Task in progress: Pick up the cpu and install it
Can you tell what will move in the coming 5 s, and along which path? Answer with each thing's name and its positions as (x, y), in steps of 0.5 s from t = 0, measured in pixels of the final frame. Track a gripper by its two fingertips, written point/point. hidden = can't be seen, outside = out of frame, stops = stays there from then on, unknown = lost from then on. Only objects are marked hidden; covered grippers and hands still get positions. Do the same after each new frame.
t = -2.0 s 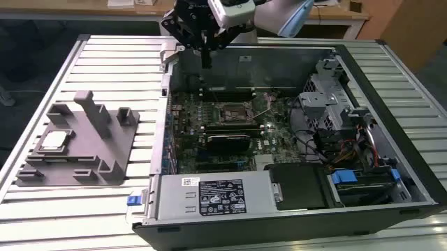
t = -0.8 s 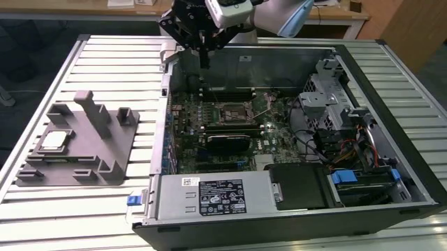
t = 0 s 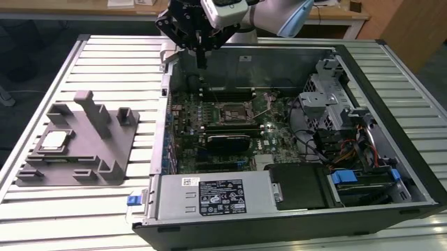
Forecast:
gripper: (201, 66)/(201, 66) (199, 66)/(199, 66) (197, 66)/(196, 66) (194, 66)/(194, 66) (192, 66)/(191, 66) (189, 66)/(189, 66) (186, 66)/(185, 66) (183, 66)/(182, 66) (179, 66)/(179, 66) (176, 66)/(176, 66) (172, 66)/(172, 66)

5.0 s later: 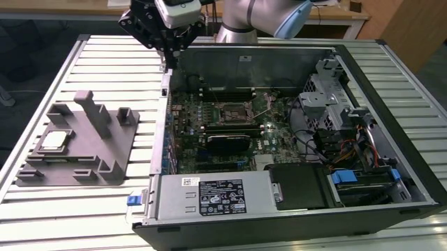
gripper: (172, 66)/(172, 66) (168, 66)/(168, 66) (165, 66)/(165, 66) (162, 66)/(161, 66) (158, 66)/(158, 66) (154, 66)/(154, 66) (149, 66)/(149, 66) (143, 67)/(142, 67) (137, 67)/(137, 67) (132, 67)/(132, 67) (127, 68)/(127, 68)

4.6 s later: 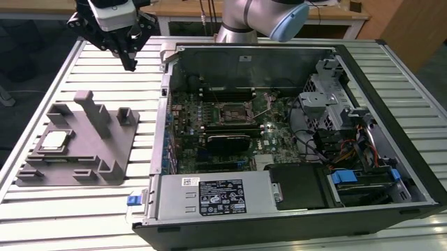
gripper: (131, 67)/(131, 67) (126, 68)/(126, 68) (121, 68)/(120, 68) (116, 68)/(115, 68) (111, 69)/(111, 69) (107, 69)/(106, 69) (103, 70)/(103, 70) (99, 71)/(99, 71) (94, 73)/(94, 73) (90, 75)/(90, 75) (85, 78)/(85, 78)

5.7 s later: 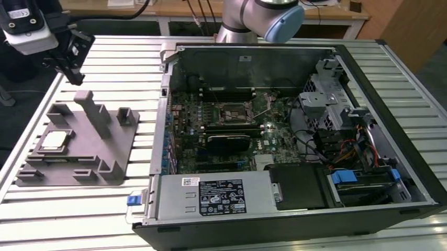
gripper: (79, 81)/(78, 81) (74, 84)/(74, 84) (70, 86)/(70, 86) (66, 88)/(66, 88) (64, 91)/(63, 91) (61, 93)/(61, 93) (60, 96)/(60, 96) (59, 99)/(59, 99) (58, 102)/(58, 102) stops

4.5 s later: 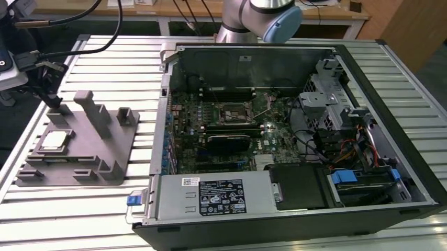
gripper: (57, 104)/(56, 104) (56, 105)/(55, 105) (55, 105)/(55, 105) (53, 105)/(53, 105) (54, 107)/(54, 107) (55, 109)/(55, 109) (55, 111)/(55, 111) (54, 112)/(54, 112) (55, 114)/(54, 114) stops

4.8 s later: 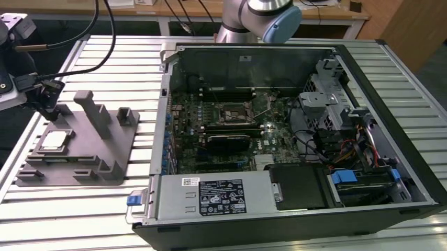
gripper: (54, 117)/(54, 117) (53, 118)/(52, 118) (51, 120)/(51, 120) (51, 122)/(51, 122) (51, 124)/(51, 124) (52, 126)/(52, 126) (51, 127)/(51, 127) (50, 129)/(50, 129) (50, 130)/(50, 130) stops

